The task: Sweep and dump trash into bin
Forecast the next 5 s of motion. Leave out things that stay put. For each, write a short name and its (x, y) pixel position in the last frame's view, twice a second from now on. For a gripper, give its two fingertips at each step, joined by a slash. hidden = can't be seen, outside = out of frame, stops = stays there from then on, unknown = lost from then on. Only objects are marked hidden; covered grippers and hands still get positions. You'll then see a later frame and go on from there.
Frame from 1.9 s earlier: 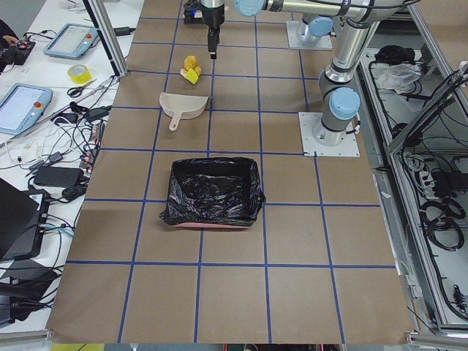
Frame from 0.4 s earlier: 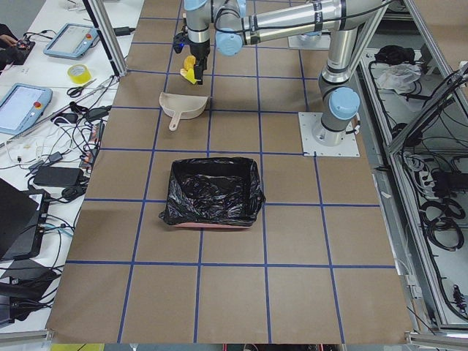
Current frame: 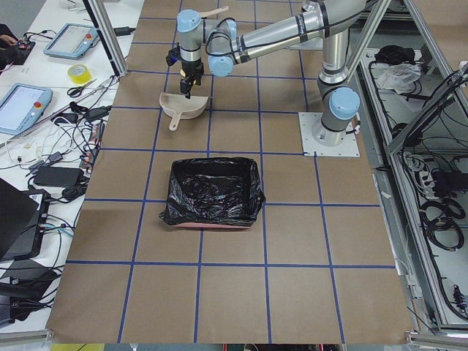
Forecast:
robot's left gripper: (188, 98)/(198, 86) (175, 109)/(192, 100) (164, 118)/(183, 114) (168, 125)/(187, 123) (169, 121)/(188, 121) (171, 122)/(186, 122) (174, 123)/(181, 123) stops
robot's right gripper: outside outside (216, 9)/(213, 2) (217, 16)/(215, 8) (217, 18)/(216, 11) stops

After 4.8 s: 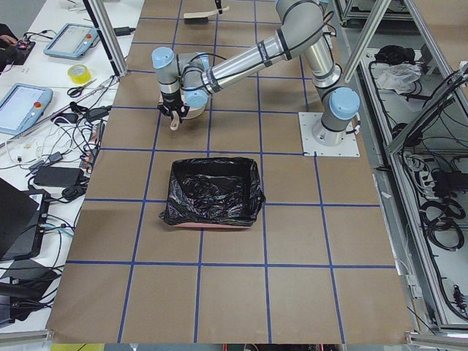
hand brush with black bristles: (202, 16) (199, 22) (198, 29) (200, 39) (200, 45) (201, 51) (201, 57) (200, 63) (200, 69) (200, 77) (201, 86)
robot's right gripper: (220, 16)/(219, 14) (217, 19)/(217, 17) (216, 32)/(216, 29) (219, 42)/(220, 40) (222, 48)/(223, 46) (223, 53)/(224, 50) (219, 60)/(220, 58) (219, 68)/(221, 66) (214, 79)/(216, 76) (215, 86)/(217, 83) (217, 94)/(218, 91)

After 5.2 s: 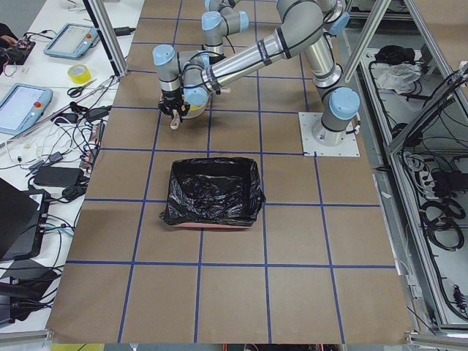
beige dustpan: (183, 106) (182, 104) (182, 102) (180, 93) (180, 86) (182, 87) (188, 116) (194, 144) (200, 167) (203, 181) (206, 195)
hand brush with black bristles: (201, 91) (196, 72) (192, 54) (192, 27) (193, 5) (196, 10) (197, 13) stops
yellow sponge piece: (193, 105) (192, 103) (191, 100) (190, 92) (189, 85) (193, 88) (200, 116) (207, 142) (212, 159) hidden hidden
pale curved pastry piece: hidden hidden hidden hidden (184, 81) (187, 84) (192, 113) (196, 130) hidden hidden (207, 179)
robot's left gripper: (174, 122)/(181, 122) (174, 121)/(181, 122) (174, 117)/(180, 118) (172, 110)/(179, 110) (175, 107)/(182, 107) (178, 112)/(186, 111) (181, 139)/(190, 139) (187, 169)/(197, 168) (192, 190)/(203, 189) (186, 206)/(197, 206) (181, 208)/(192, 208)
robot's right gripper: (218, 95)/(220, 93) (210, 85)/(212, 83) (206, 64)/(207, 61) (204, 22)/(205, 19) (213, 6)/(213, 4) (215, 12)/(215, 10) (213, 16)/(214, 13) (214, 17)/(214, 15) (214, 17)/(214, 15) (214, 18)/(214, 15) (212, 15)/(213, 8)

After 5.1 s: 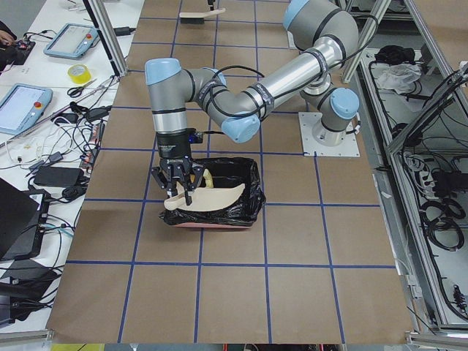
beige dustpan: (207, 198) (186, 172) (183, 151) (182, 131) (180, 111) stops
robot's left gripper: (178, 206)/(189, 206) (157, 180)/(167, 183) (153, 149)/(162, 151) (161, 131)/(169, 133) (168, 125)/(175, 125) (172, 122)/(179, 123) (173, 124)/(180, 123) (172, 125)/(179, 125) (169, 126)/(177, 126) (168, 121)/(183, 119) (179, 102)/(196, 94)
robot's right gripper: (211, 13)/(212, 5) outside outside outside outside outside outside outside outside stops

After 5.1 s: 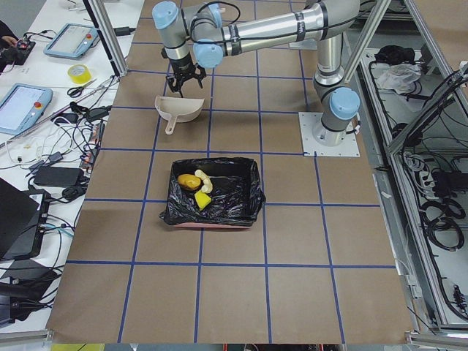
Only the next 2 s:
robot's left gripper: (183, 97)/(200, 88) (205, 79)/(217, 64) (216, 72)/(218, 57) (222, 70)/(221, 55) (223, 70)/(222, 55)

